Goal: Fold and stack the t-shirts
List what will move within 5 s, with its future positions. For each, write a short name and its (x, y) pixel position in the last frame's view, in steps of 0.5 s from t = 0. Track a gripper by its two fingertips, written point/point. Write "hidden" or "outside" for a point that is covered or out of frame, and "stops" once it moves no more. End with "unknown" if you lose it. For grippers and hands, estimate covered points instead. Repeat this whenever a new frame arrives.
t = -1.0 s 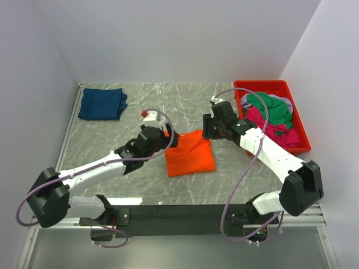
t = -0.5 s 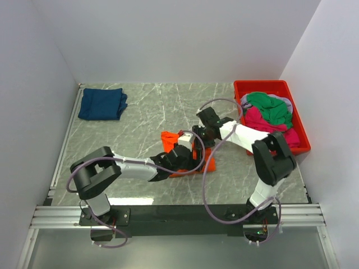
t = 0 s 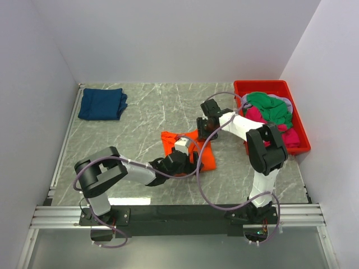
folded orange t-shirt: (189, 153) (190, 154) (190, 155) (190, 155) (190, 155) (190, 154) (185, 149) (162, 131) (150, 113) (135, 98) (123, 87)
robot's left gripper: (189, 162)/(203, 166) (186, 159)/(203, 164) (157, 162)/(172, 158) (162, 163)/(177, 159) (175, 159)/(187, 155) (182, 159)/(185, 158) (175, 152)/(175, 152) (154, 127)/(154, 127) (141, 107)/(141, 107) (135, 94)/(135, 94) (118, 81)/(118, 81)
robot's right gripper: (199, 140)/(206, 140) (203, 132)/(211, 132) (196, 156)/(203, 154) (196, 160)/(203, 159) (195, 160)/(203, 159) (195, 160)/(202, 159) (194, 159)/(202, 158) (198, 138)/(206, 138) stops

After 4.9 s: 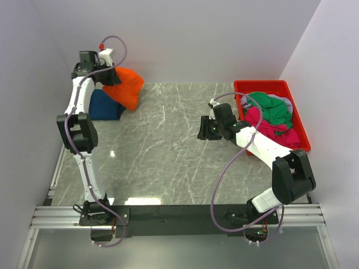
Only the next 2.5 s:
folded orange t-shirt: (125, 87) (111, 89) (103, 95) (102, 99) stops
robot's left gripper: (121, 82)/(121, 82) (106, 82)/(106, 82) (97, 91)/(97, 91) (83, 96)/(99, 93) (71, 77)/(90, 72) (132, 114)/(152, 111)

